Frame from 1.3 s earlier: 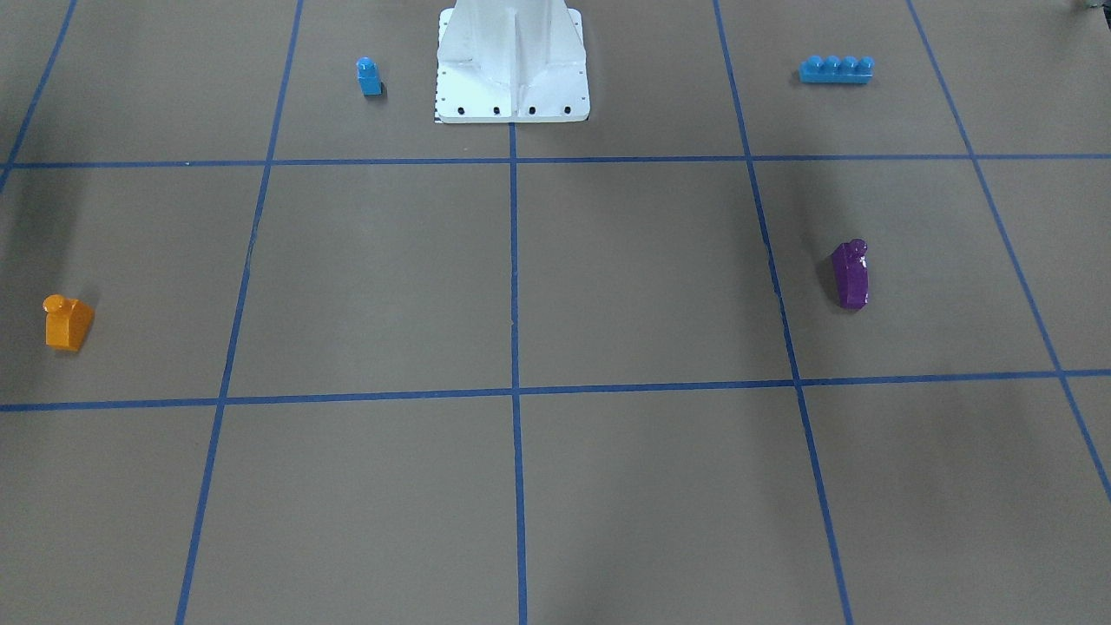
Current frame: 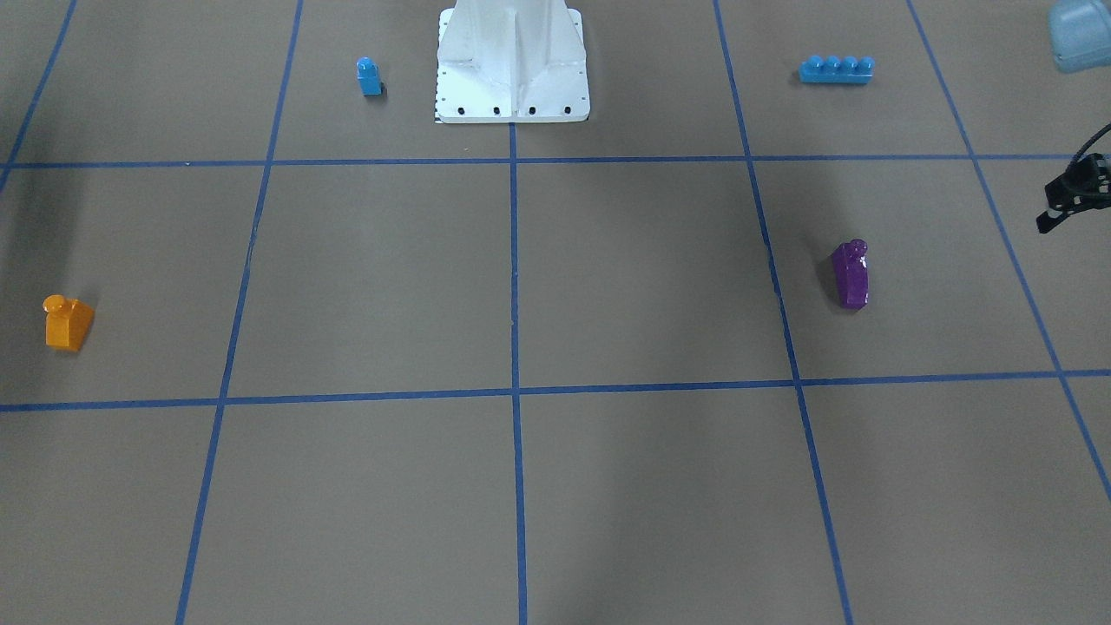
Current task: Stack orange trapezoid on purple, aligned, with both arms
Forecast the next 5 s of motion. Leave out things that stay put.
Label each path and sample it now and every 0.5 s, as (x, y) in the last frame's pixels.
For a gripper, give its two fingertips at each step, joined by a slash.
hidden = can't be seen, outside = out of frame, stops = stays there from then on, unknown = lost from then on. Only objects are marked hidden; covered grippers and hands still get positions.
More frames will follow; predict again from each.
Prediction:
purple trapezoid block: (851, 274) (851, 274) (851, 274) (851, 274) (794, 269) (731, 264) (668, 270) (605, 295) (541, 320) (513, 333) (516, 336)
robot's left gripper: outside/(1043, 229) (978, 239)/(916, 237) (893, 250)/(837, 250) (870, 261)/(819, 262) (850, 263)/(829, 263) (799, 250)/(778, 246) (647, 254)/(624, 247) (537, 293)/(516, 285) (528, 318)/(509, 308) (535, 325)/(516, 315) (546, 335)/(501, 313)

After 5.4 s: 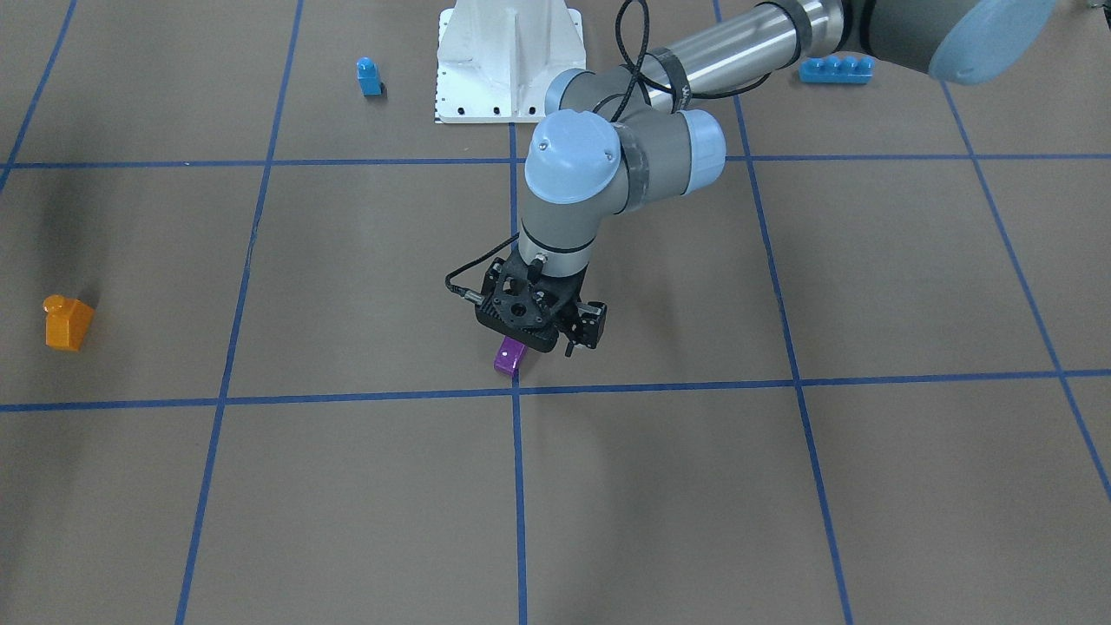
orange trapezoid block: (68, 323) (68, 323) (68, 323) (68, 323) (68, 323) (68, 323) (92, 323) (161, 325) (229, 326) (309, 323) (399, 318)
robot's left gripper: (566, 350)/(506, 321) (616, 318)/(545, 291) (632, 311)/(560, 285) (638, 313)/(566, 288) (641, 314)/(568, 288) (641, 314)/(568, 288) (644, 313)/(571, 287) (719, 323)/(644, 298) (893, 352)/(814, 324) (1056, 343)/(973, 313) (1107, 330)/(1024, 300)
robot's right gripper: outside (68, 308)/outside (82, 311)/(16, 309) (96, 314)/(32, 313) (101, 316)/(41, 314) (94, 317)/(49, 316) (85, 317)/(62, 316) (89, 329)/(67, 328) (195, 333)/(171, 329) (395, 282)/(369, 275) (507, 278)/(484, 269)

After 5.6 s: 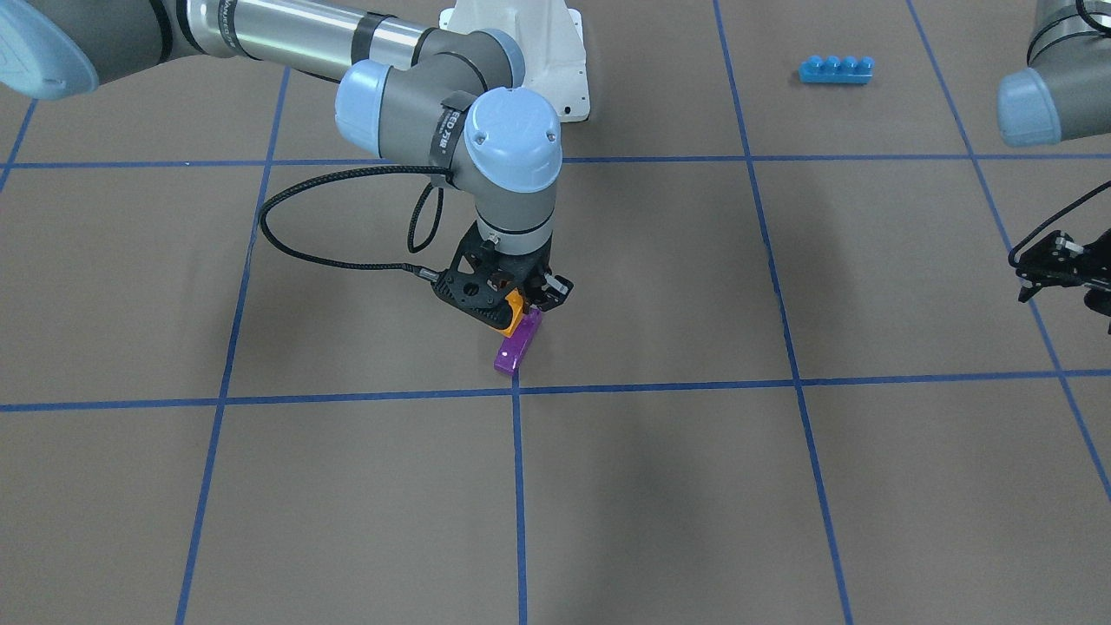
robot's left gripper: (1109, 329)/(1027, 298) (1109, 329)/(1027, 299) (1109, 330)/(1027, 299) (1109, 330)/(1027, 299) (1108, 330)/(1026, 300) (1108, 330)/(1026, 300) (1108, 330)/(1026, 300) (1107, 330)/(1026, 300) (1107, 330)/(1025, 300) outside/(1035, 300) outside
robot's right gripper: (526, 307)/(505, 296) (530, 302)/(510, 290) (531, 308)/(511, 297) (535, 313)/(515, 302) (534, 313)/(515, 302) (532, 318)/(513, 308) (535, 322)/(515, 311) (536, 324)/(517, 314) (551, 329)/(505, 306) (554, 325)/(494, 299) (379, 326)/(307, 311)

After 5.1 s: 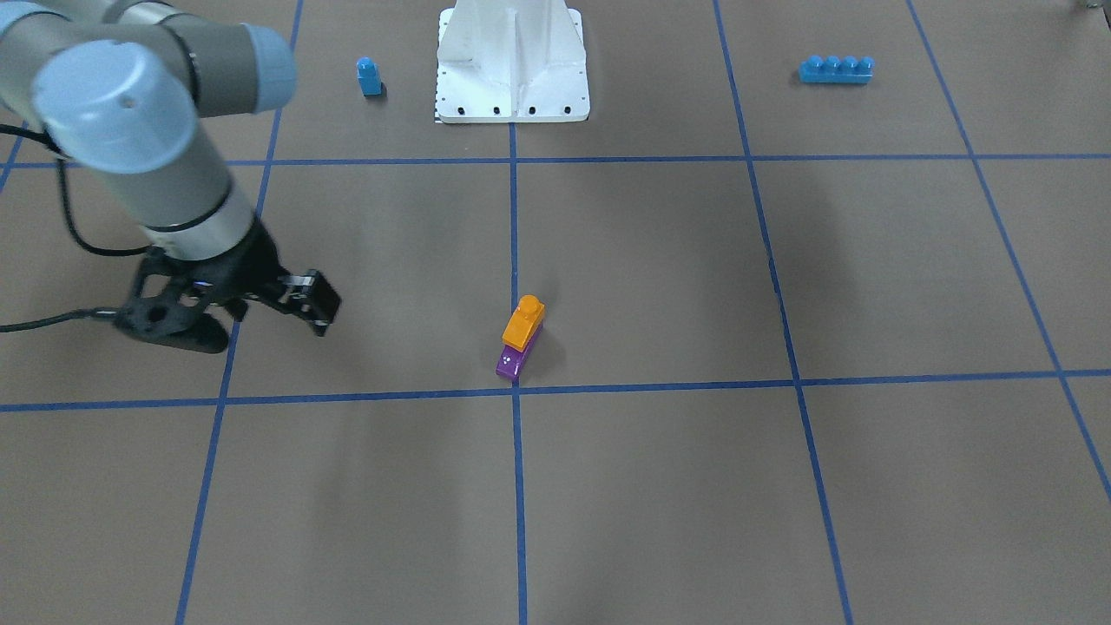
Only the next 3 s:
robot's right gripper: (330, 328)/(256, 315) (36, 287)/outside outside outside outside outside outside

